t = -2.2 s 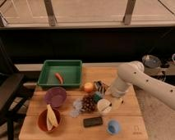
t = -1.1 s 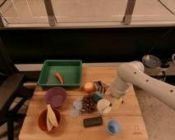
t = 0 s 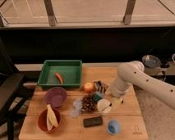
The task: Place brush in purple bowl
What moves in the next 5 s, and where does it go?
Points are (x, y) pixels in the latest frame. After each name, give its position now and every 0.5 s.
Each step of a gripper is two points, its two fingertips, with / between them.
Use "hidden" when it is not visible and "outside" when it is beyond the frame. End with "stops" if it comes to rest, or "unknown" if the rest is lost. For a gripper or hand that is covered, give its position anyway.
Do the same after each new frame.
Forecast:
black-handled brush: (109, 92) (109, 92) (109, 92) (109, 92) (109, 92) (109, 92) (108, 92) (107, 94) (104, 91) (99, 88) (99, 84)
orange-red apple: (89, 87) (89, 87) (89, 87) (89, 87) (89, 87) (89, 87) (87, 88) (85, 89) stops
white cup: (104, 107) (104, 107) (104, 107) (104, 107) (104, 107) (104, 107) (104, 107) (106, 108) (107, 109) stops
dark striped ball: (102, 90) (102, 90) (102, 90) (102, 90) (102, 90) (102, 90) (102, 91) (104, 94) (105, 96) stops
robot's right gripper: (113, 110)/(106, 95) (116, 98)/(112, 84) (120, 92)/(118, 79) (118, 97)/(117, 84) (117, 99)/(117, 86) (117, 102)/(117, 90) (116, 100)/(116, 95) (116, 97)/(116, 96) (117, 91)/(117, 90) (110, 84)/(110, 83) (109, 78)/(109, 77)

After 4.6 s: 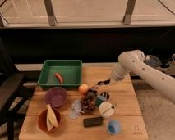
black-handled brush: (98, 88) (99, 83) (97, 79) (85, 79) (76, 82) (67, 86) (58, 89) (60, 91) stops
robot's right gripper: (110, 84)/(110, 83) (109, 77)/(108, 76) (102, 74)/(102, 73) (89, 74)/(89, 73) (74, 74)/(73, 72) (59, 79)/(58, 78) (60, 83)/(59, 82) (63, 84)/(62, 83) (65, 88)/(62, 81) stops

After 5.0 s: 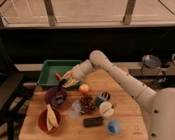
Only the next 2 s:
black-handled brush: (60, 92) (58, 92) (56, 93) (55, 95) (55, 96)
purple bowl: (56, 97) (56, 97) (55, 98) (51, 101) (49, 102)
red bowl: (49, 120) (49, 120) (49, 120) (48, 124) (48, 125)
peeled banana: (51, 118) (51, 118) (51, 118) (50, 122) (49, 123)
robot's right gripper: (64, 88)/(62, 81) (61, 88)/(57, 80) (61, 89)/(57, 82) (61, 90)/(59, 85) (63, 93)/(58, 81)

